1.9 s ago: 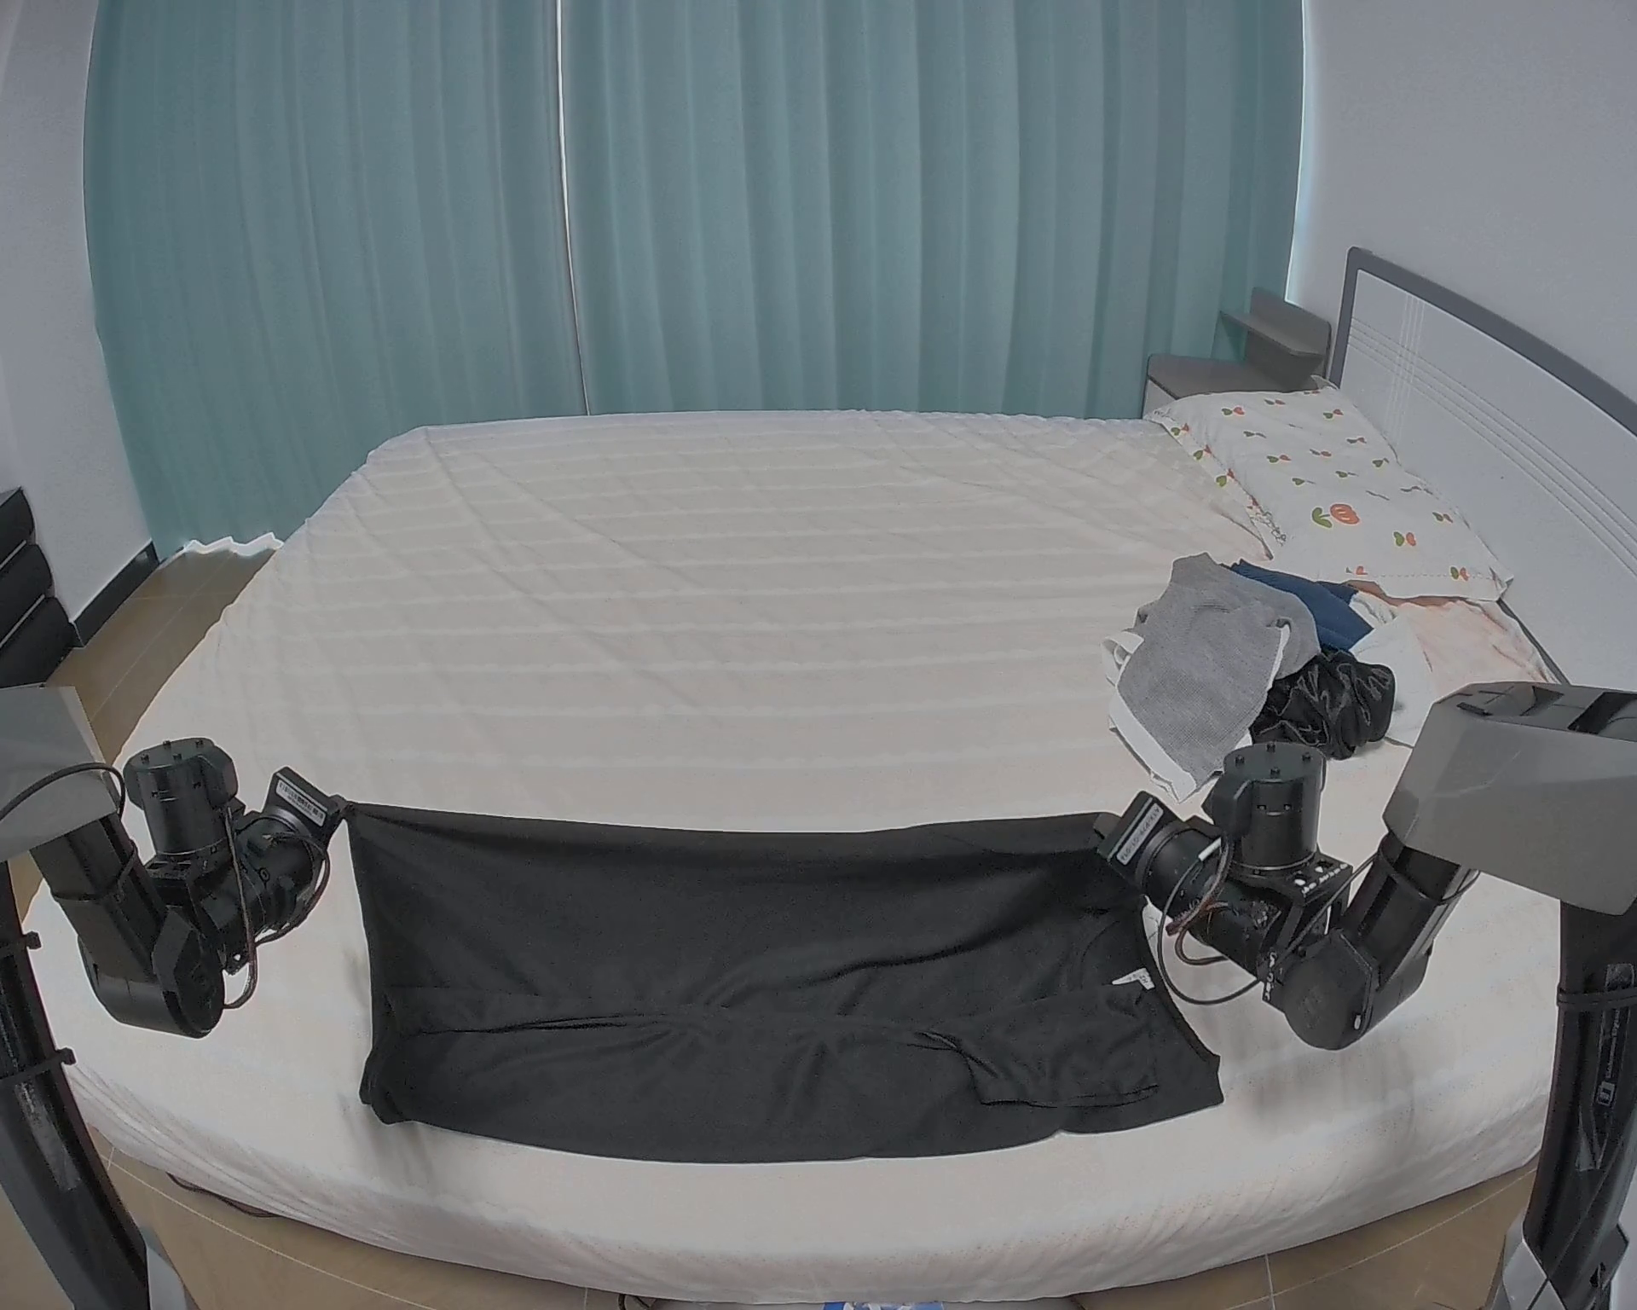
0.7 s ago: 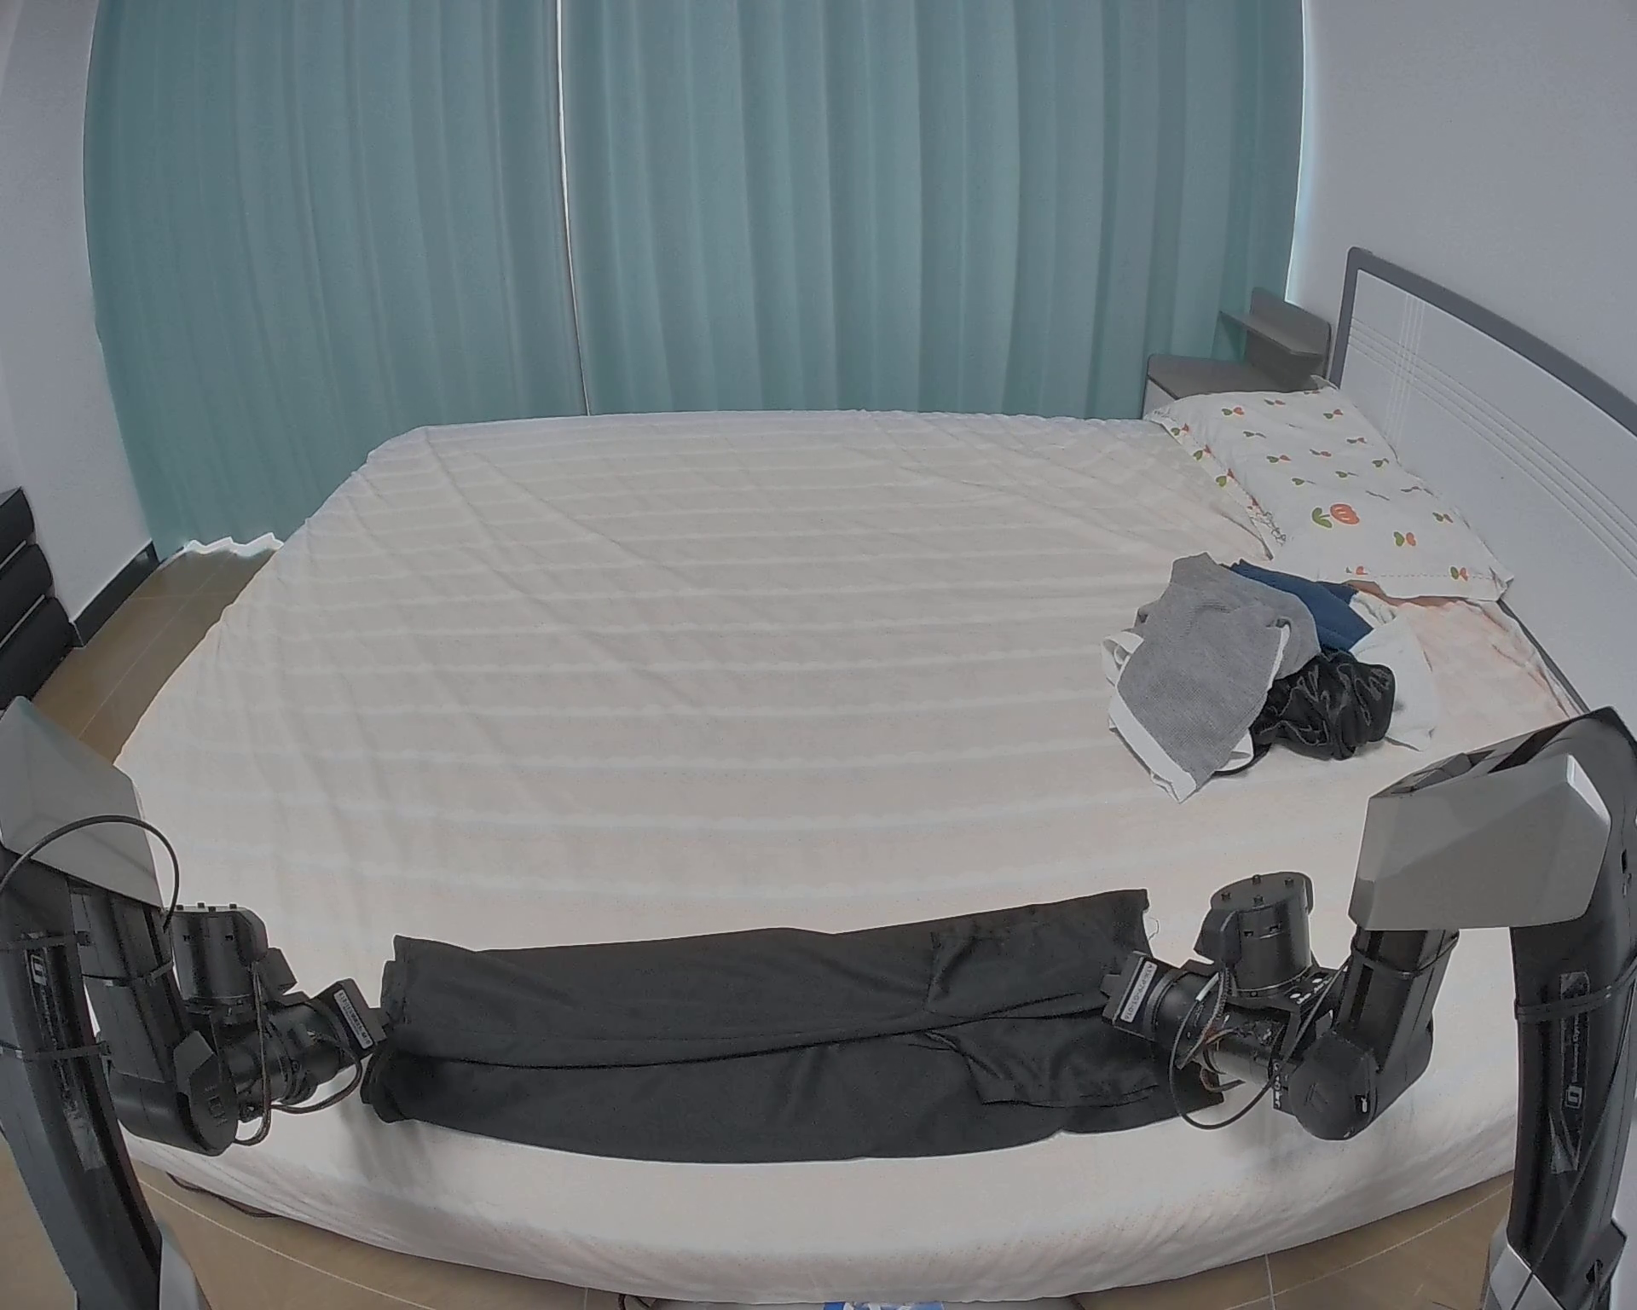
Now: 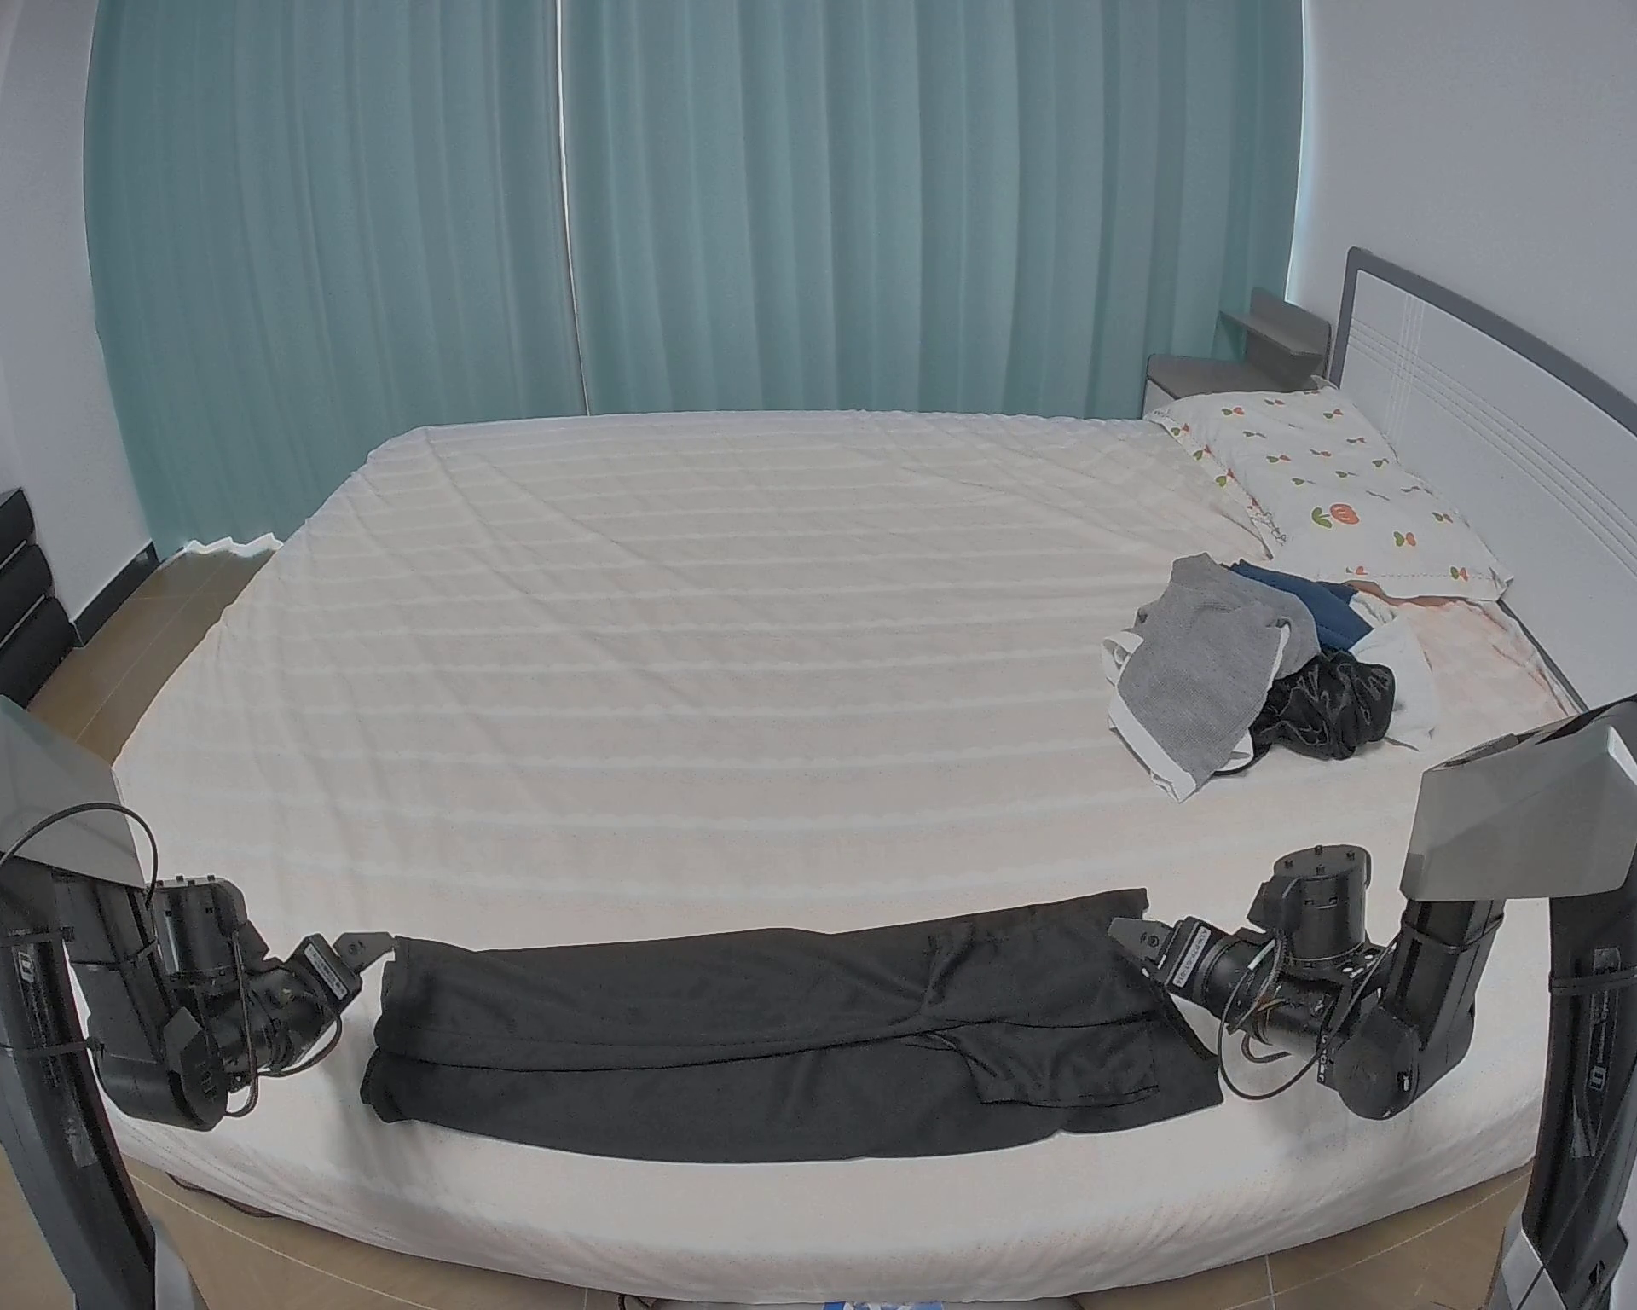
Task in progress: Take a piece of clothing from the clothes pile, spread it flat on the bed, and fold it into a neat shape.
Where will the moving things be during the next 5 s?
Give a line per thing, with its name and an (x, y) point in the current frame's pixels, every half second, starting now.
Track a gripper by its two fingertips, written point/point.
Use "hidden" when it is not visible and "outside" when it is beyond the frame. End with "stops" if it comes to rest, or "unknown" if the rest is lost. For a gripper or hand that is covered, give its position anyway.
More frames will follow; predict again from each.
robot's left gripper: (332, 1005)/(389, 941) (382, 955)/(437, 885) (416, 941)/(426, 930) (415, 934)/(418, 930) (412, 934)/(415, 930) (401, 926)/(404, 922) (393, 953)/(424, 915) (381, 978)/(439, 911) (382, 986)/(444, 924) stops
robot's right gripper: (1120, 919)/(1201, 960) (1138, 890)/(1204, 937) (1125, 889)/(1191, 935) (1095, 876)/(1160, 920) (1126, 904)/(1129, 906) (1146, 891)/(1149, 893) (1115, 871)/(1172, 912) (1059, 876)/(1129, 909) (1031, 915)/(1104, 943) (1076, 930)/(1080, 931) (1071, 916)/(1104, 927)

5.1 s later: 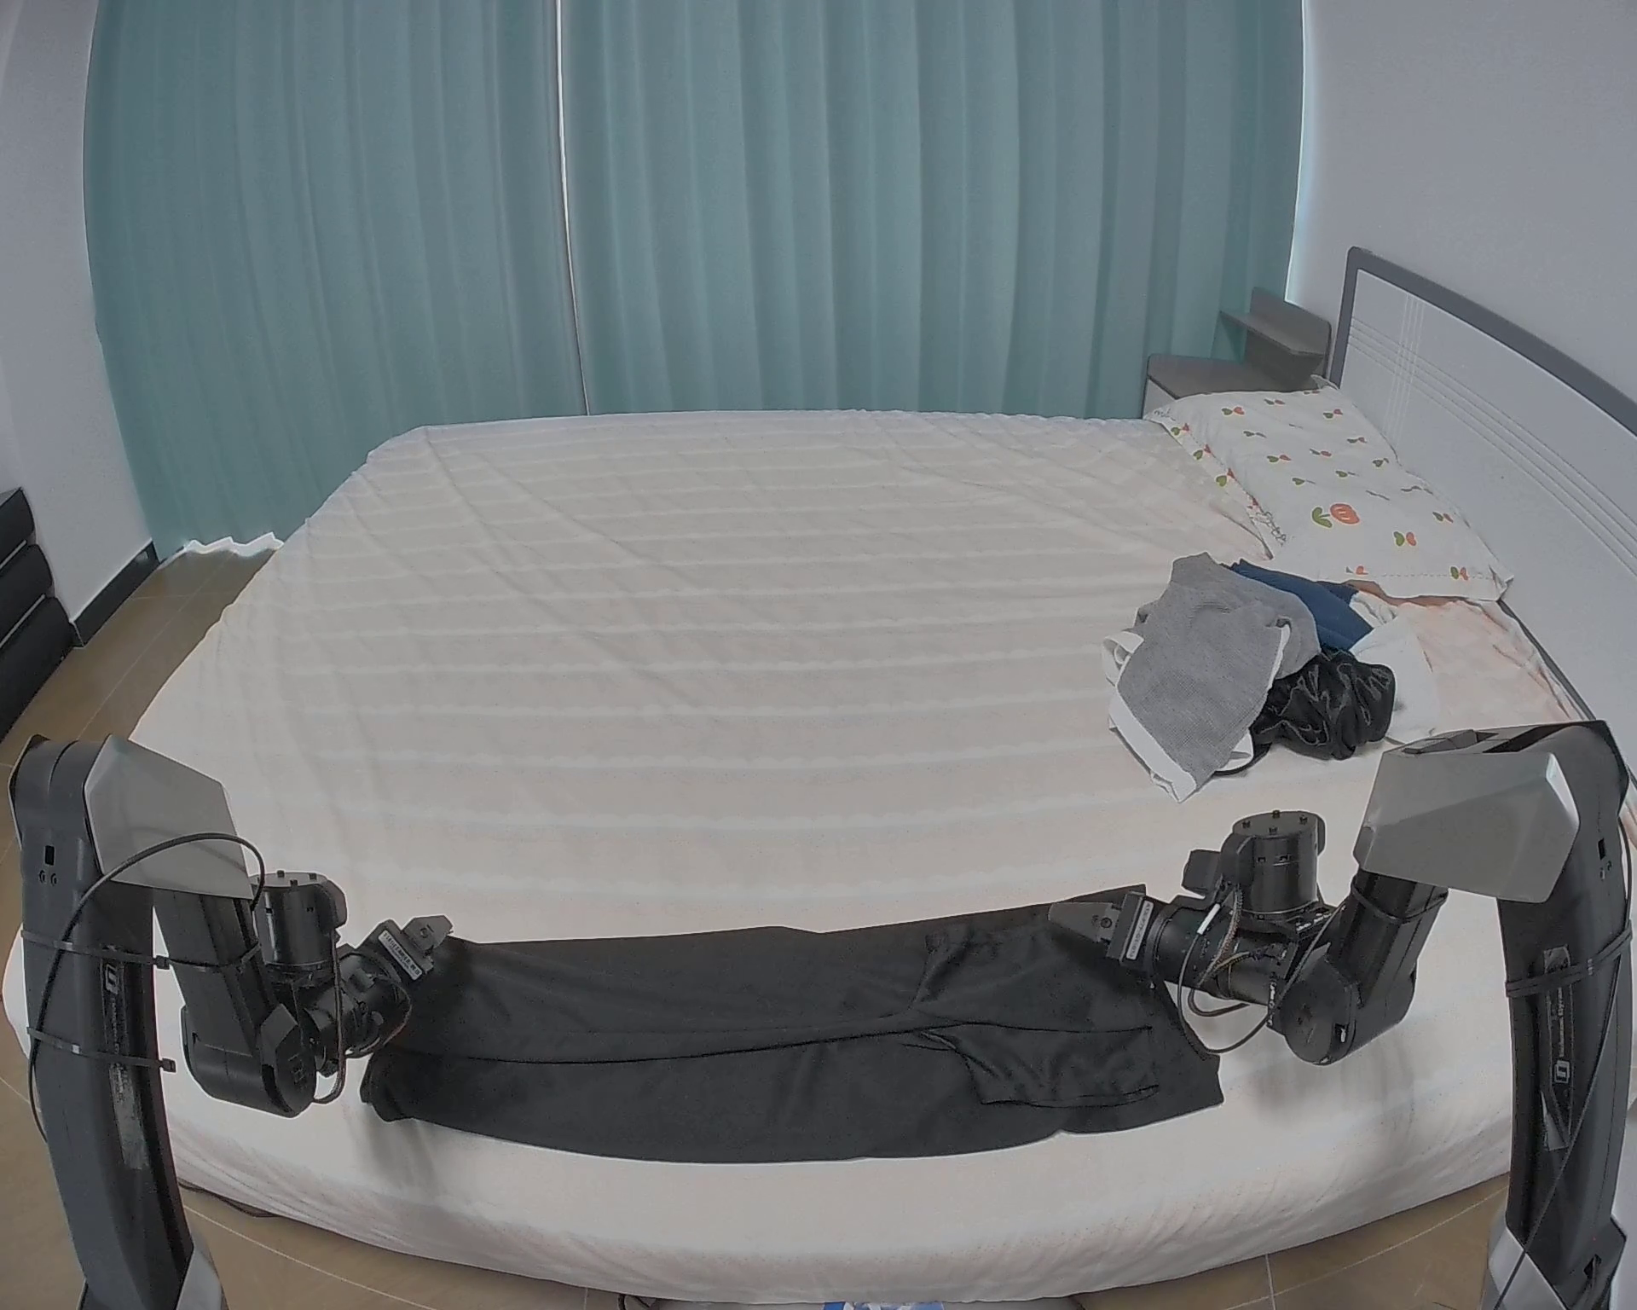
black shirt: (793, 1034) (793, 1034) (793, 1034) (793, 1034) (793, 1034) (793, 1034) (793, 1029) (793, 1005) (793, 994) stops
robot's left gripper: (383, 987)/(444, 924) (380, 981)/(430, 907) (374, 976)/(425, 901) (374, 975)/(425, 901) (375, 976)/(426, 901) (366, 974)/(415, 898) (352, 1004)/(409, 944) (373, 1044)/(439, 993) (373, 1061)/(445, 1013) (408, 1061)/(413, 1059) (395, 1071)/(400, 1069)
robot's right gripper: (1058, 901)/(1121, 922) (993, 883)/(1082, 905) (931, 912)/(1031, 912) (914, 924)/(996, 914) (934, 915)/(941, 914) (921, 874)/(1024, 874) (1076, 906)/(1158, 949) (1125, 952)/(1191, 1005) (1120, 978)/(1187, 1028) (1100, 983)/(1170, 1031) (1063, 997)/(1137, 1040)

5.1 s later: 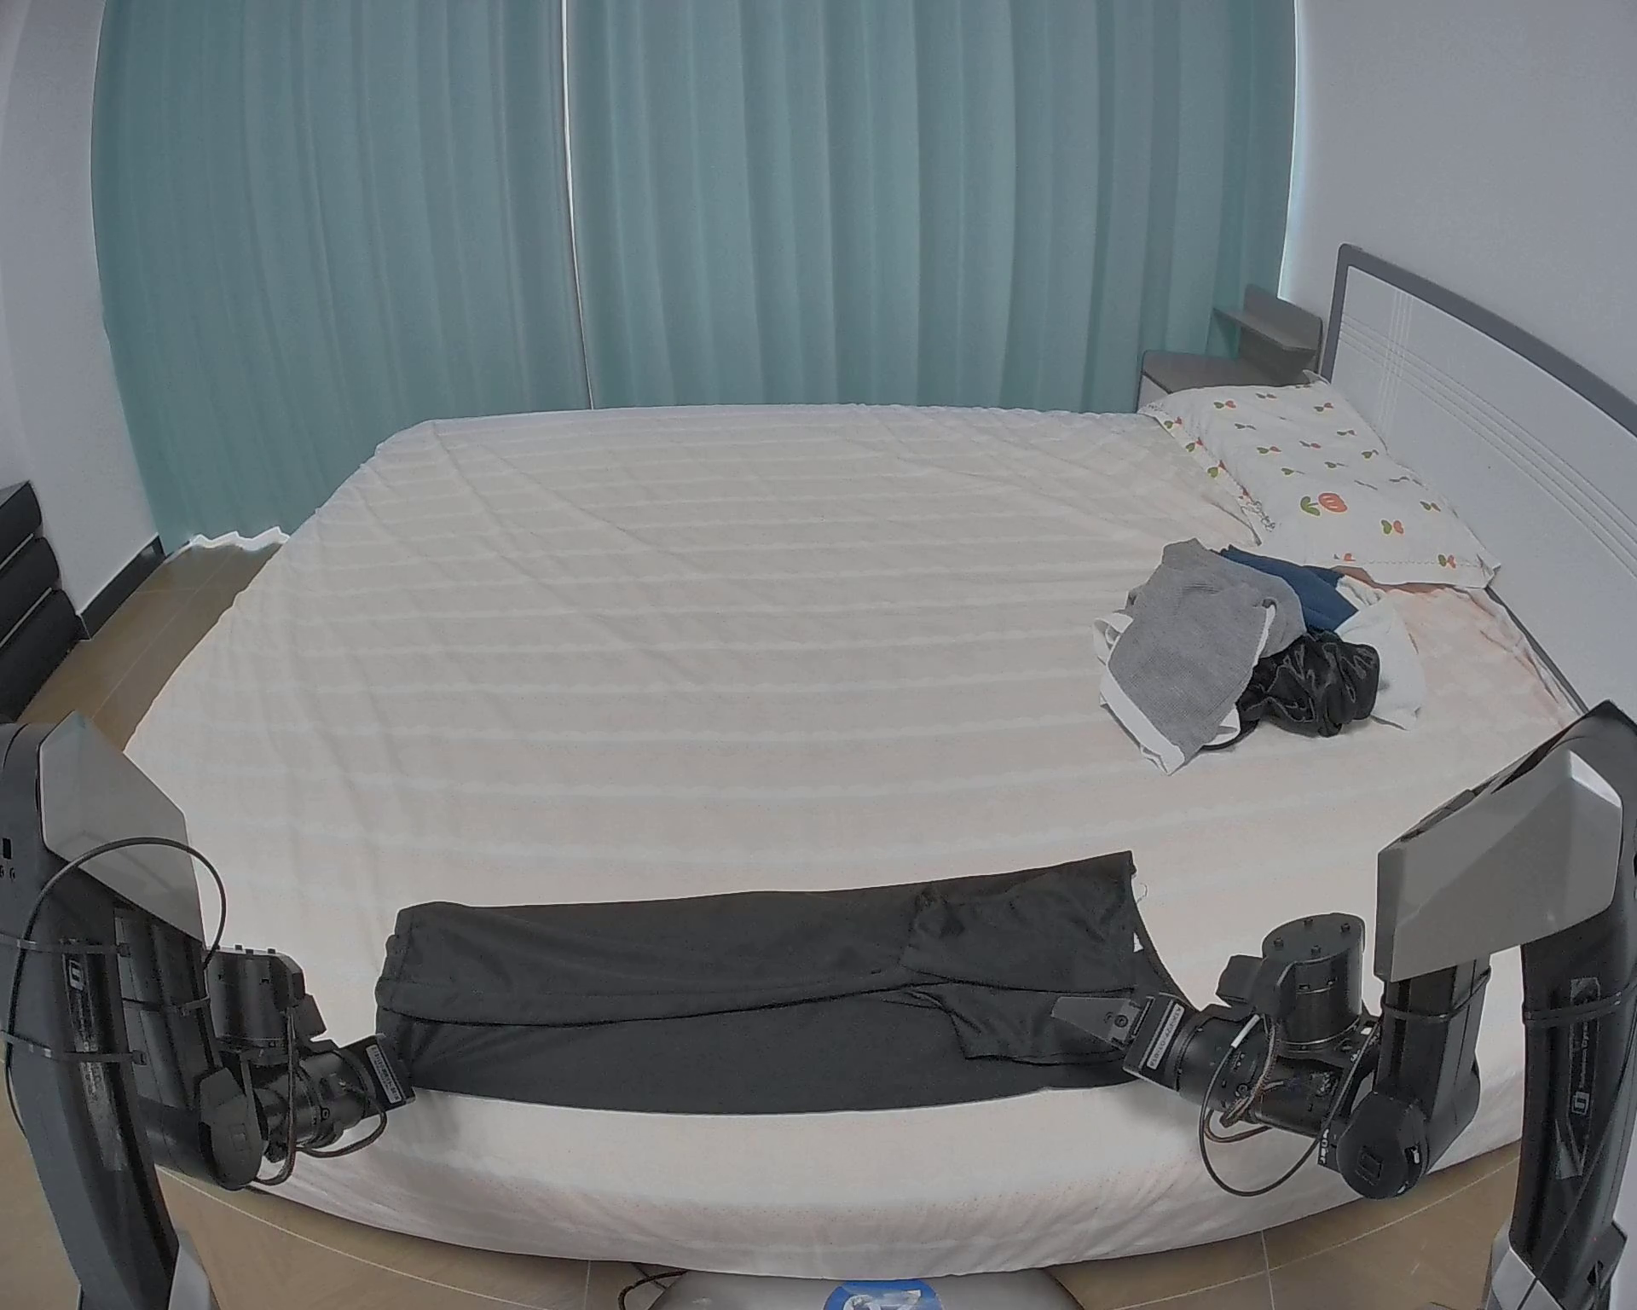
black shirt: (788, 993) (788, 993) (788, 993) (788, 993) (788, 993) (790, 1004) (792, 1035) stops
robot's left gripper: (396, 1071)/(401, 1069) (362, 1084)/(446, 1052) (363, 1065)/(443, 1027) (355, 1041)/(430, 996) (345, 1010)/(416, 959) (344, 1001)/(413, 947) (353, 997)/(438, 965) (370, 1019)/(459, 996) (388, 1028)/(475, 1008) (393, 1033)/(475, 1012) (410, 1001)/(419, 999)
robot's right gripper: (1065, 996)/(1140, 1039) (1073, 994)/(1147, 1036) (1099, 1017)/(1133, 1033) (1132, 1022)/(1149, 1029) (1132, 978)/(1203, 1020) (1180, 930)/(1238, 984) (1179, 930)/(1236, 983) (1160, 946)/(1221, 996) (1149, 954)/(1210, 1003) (1142, 962)/(1204, 1009) (1141, 965)/(1204, 1013)

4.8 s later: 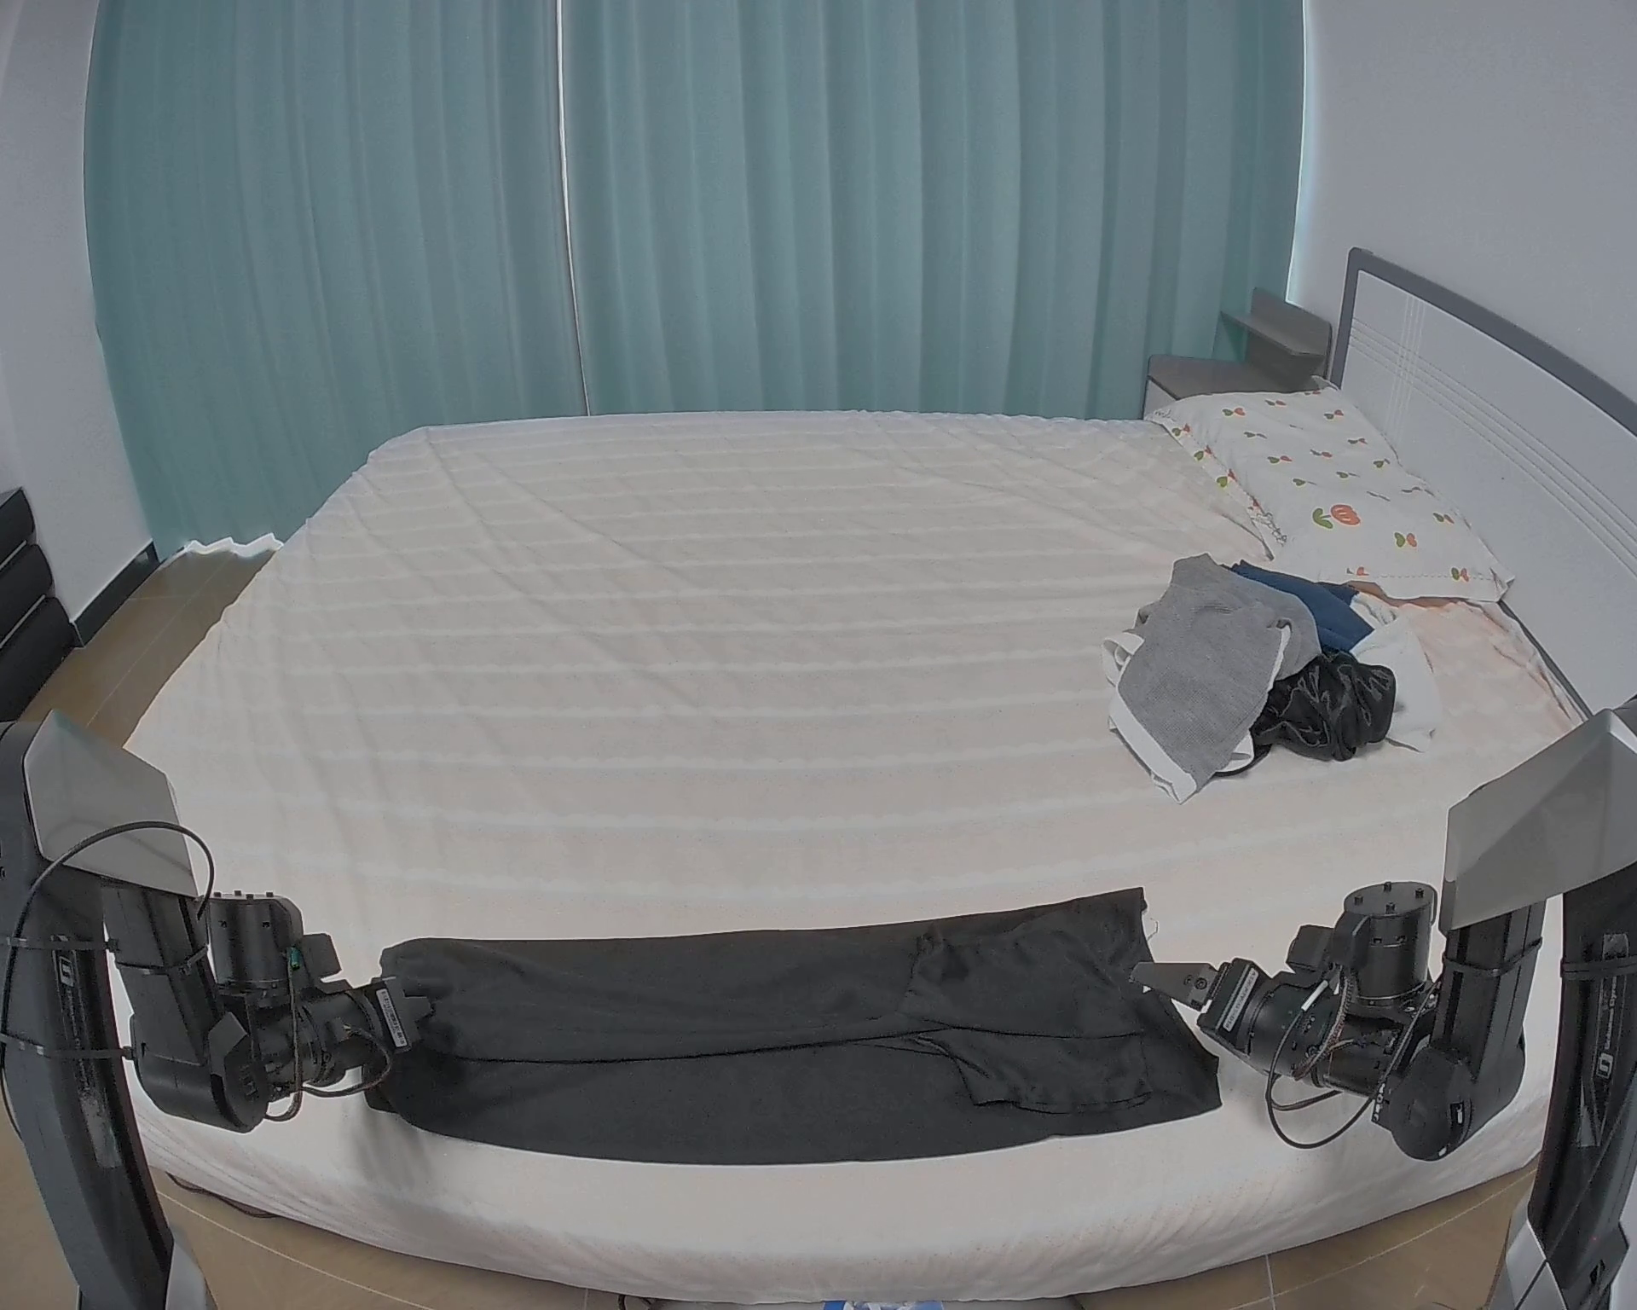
black shirt: (793, 1034) (793, 1019) (793, 1006) (793, 997) (793, 992) (791, 984) (784, 967) (776, 950) (730, 943) (673, 939) (640, 936)
robot's left gripper: (413, 1007)/(426, 1003) (409, 1000)/(418, 998) (409, 996)/(417, 993) (410, 991)/(418, 988) (410, 985)/(419, 982) (409, 973)/(417, 969) (429, 924)/(438, 919) (459, 916)/(469, 911) (529, 881)/(541, 878) (620, 857)/(632, 854) (685, 867)/(698, 864)

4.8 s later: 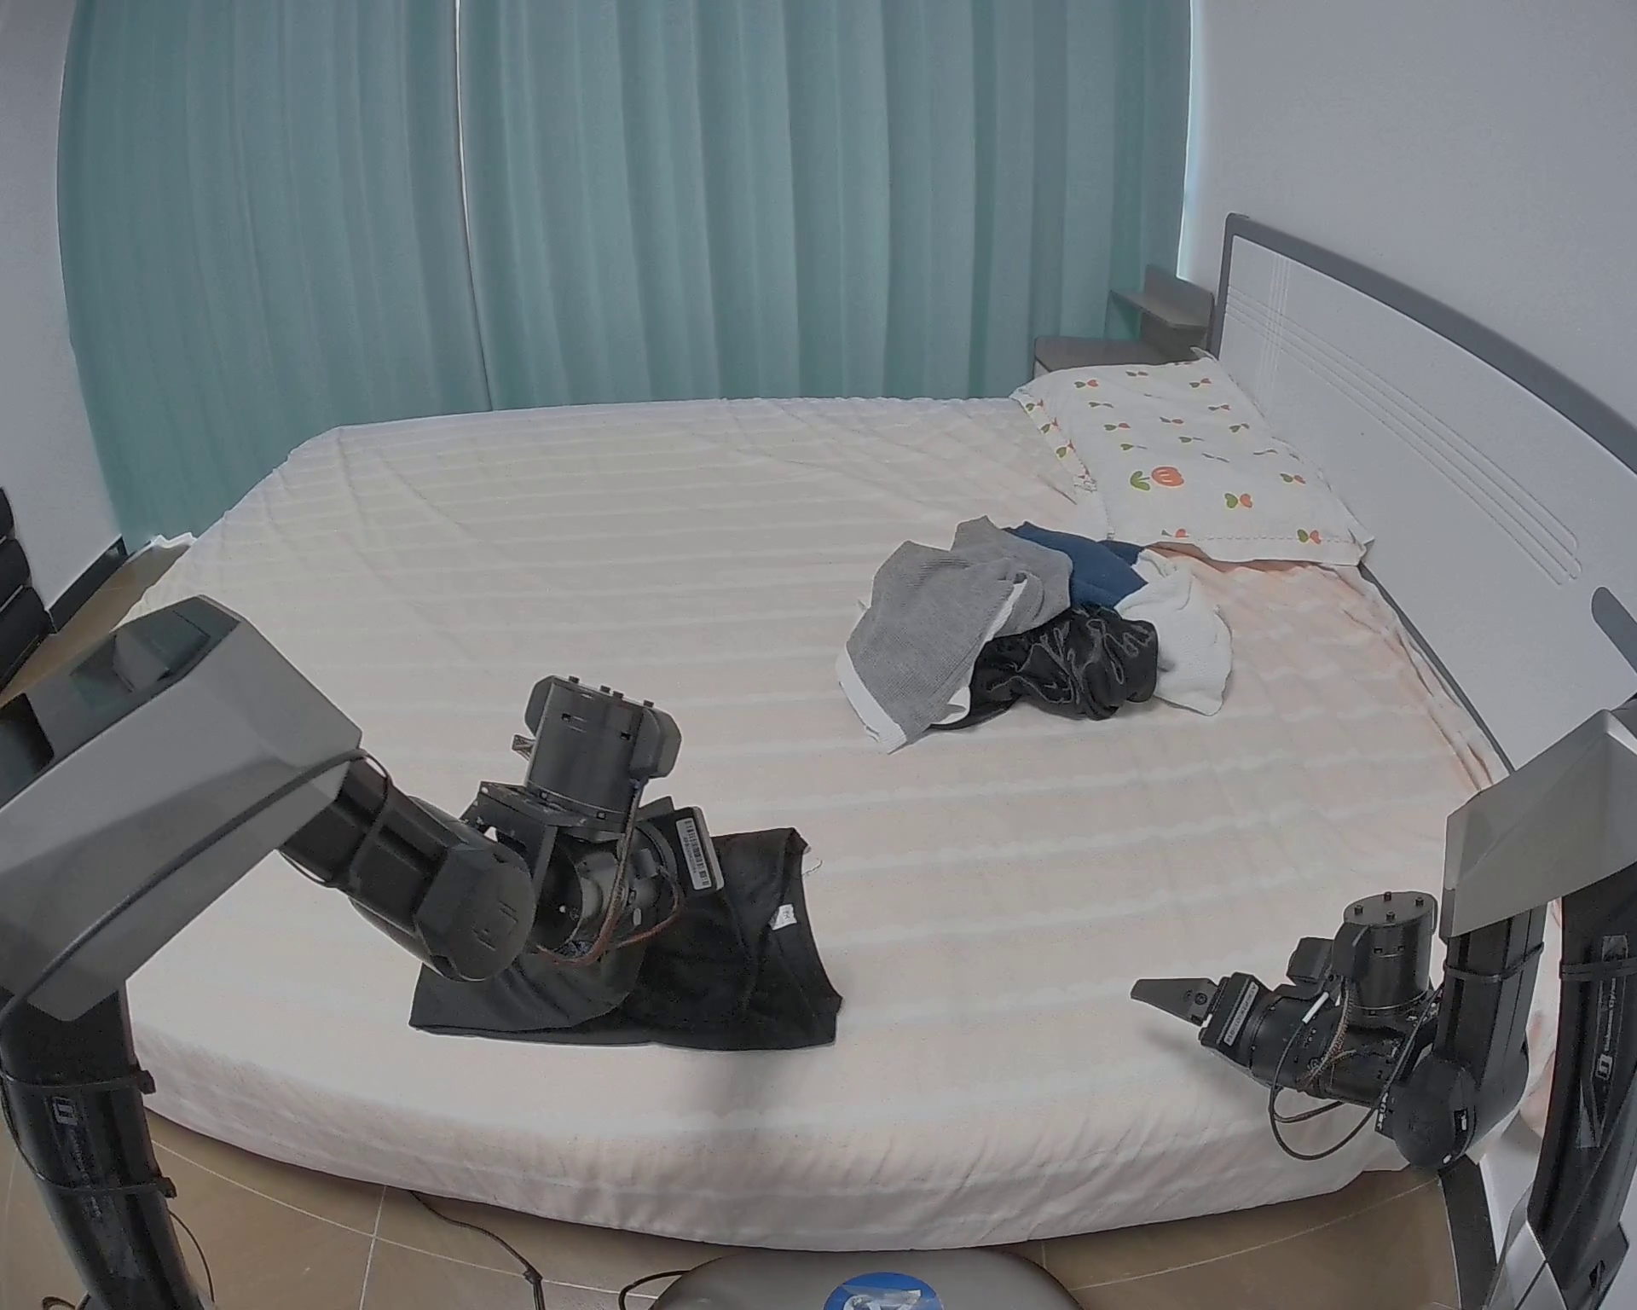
black shirt: (639, 936) (640, 936) (641, 935) (642, 934) (639, 911) (696, 912) (770, 913) (884, 916) (982, 916) (990, 925) (993, 926)
robot's left gripper: (661, 856)/(674, 852) (721, 871)/(734, 867) (684, 891)/(806, 851) (580, 947)/(685, 883) (547, 956)/(627, 868) (507, 964)/(574, 873) (503, 978)/(568, 889) (505, 977)/(570, 888) (506, 980)/(573, 892) stops
robot's right gripper: (1140, 981)/(1205, 1026) (1137, 987)/(1202, 1032) (1136, 989)/(1202, 1034) (1137, 989)/(1202, 1034) (1136, 989)/(1201, 1033) (1133, 994)/(1199, 1038) (1128, 1001)/(1195, 1043) (1117, 980)/(1186, 1020) (1115, 932)/(1195, 960) (1122, 937)/(1208, 961) (1189, 947)/(1195, 949)

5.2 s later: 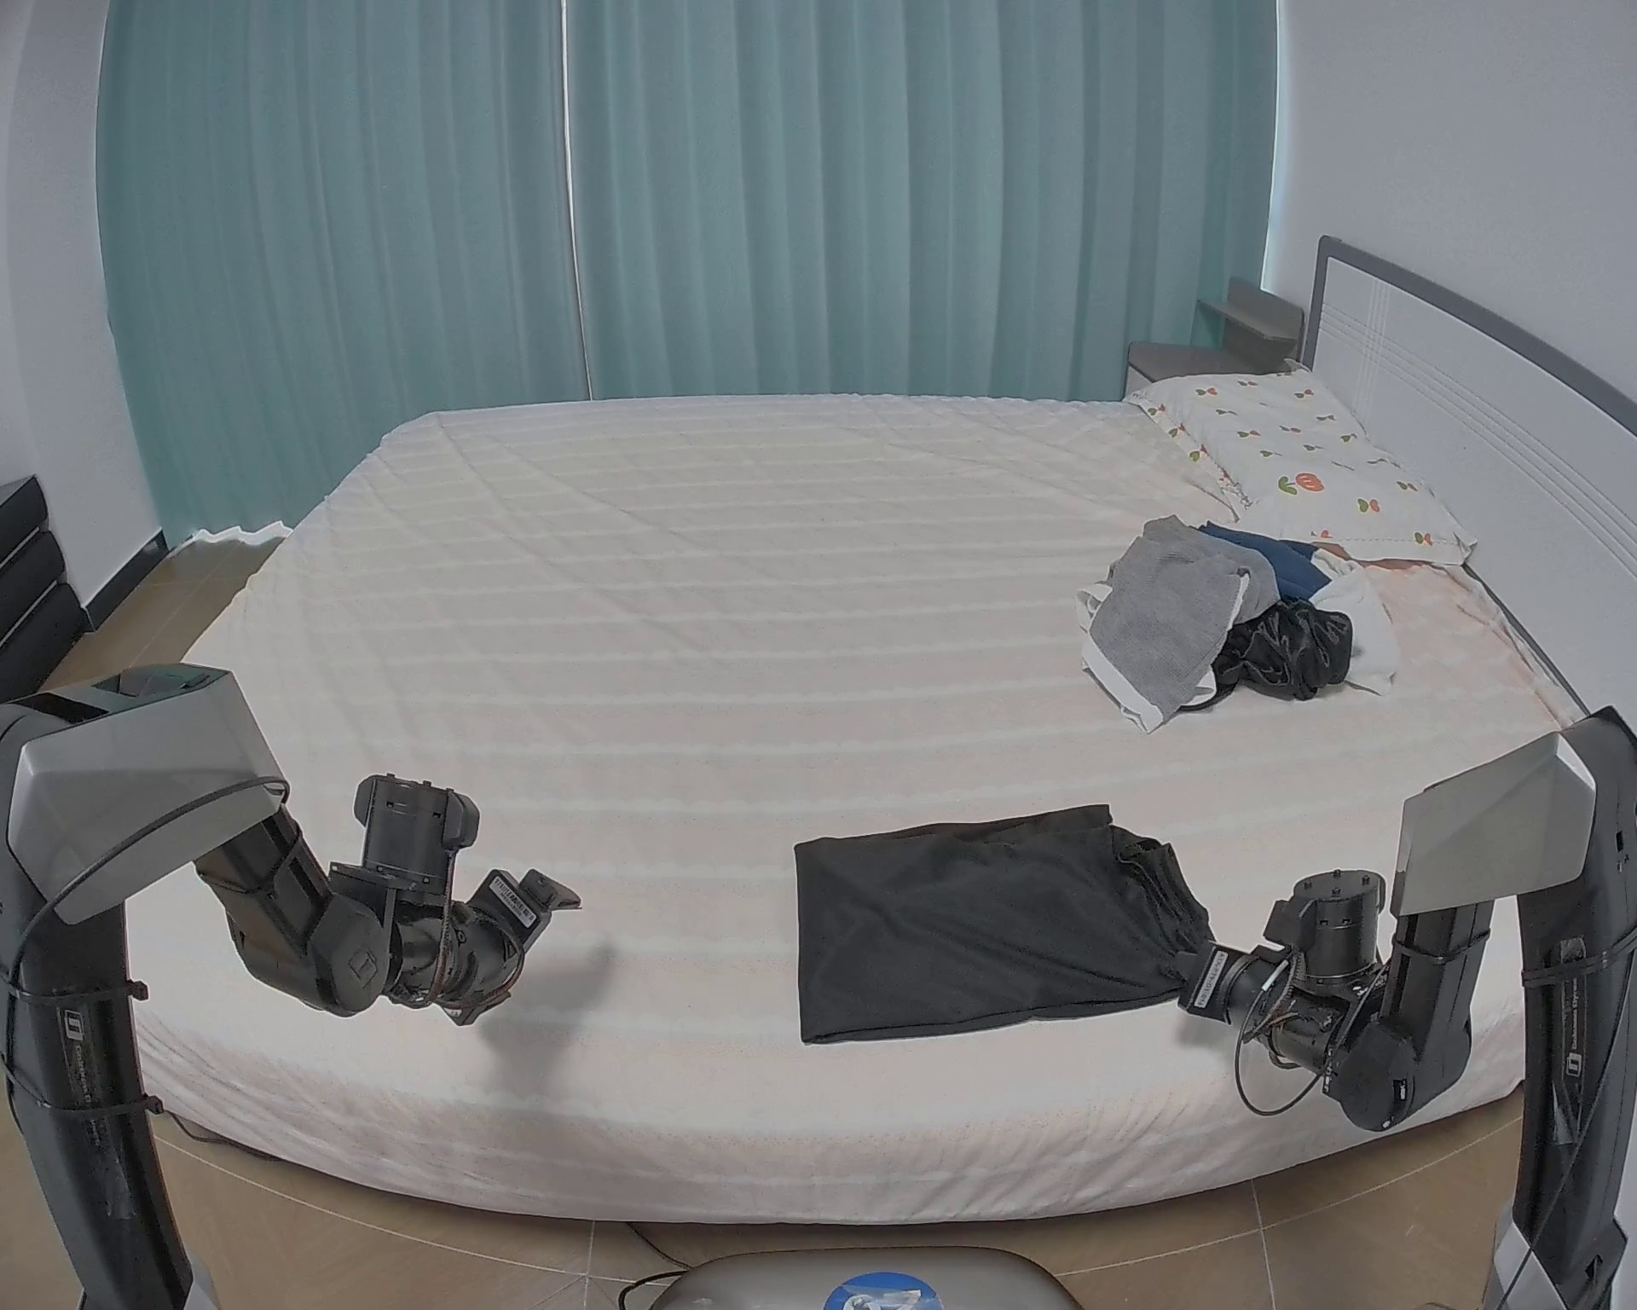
black shirt: (995, 926) (1002, 959) (1009, 991) stops
robot's right gripper: (1185, 950)/(1202, 955) (1170, 882)/(1244, 919) (1146, 846)/(1209, 888) (1136, 841)/(1198, 887) (1104, 850)/(1167, 894) (1118, 872)/(1182, 914) (1109, 885)/(1174, 926) (1148, 888)/(1151, 890) (1169, 845)/(1171, 848) (1186, 835)/(1188, 838) (1191, 839)/(1194, 842)

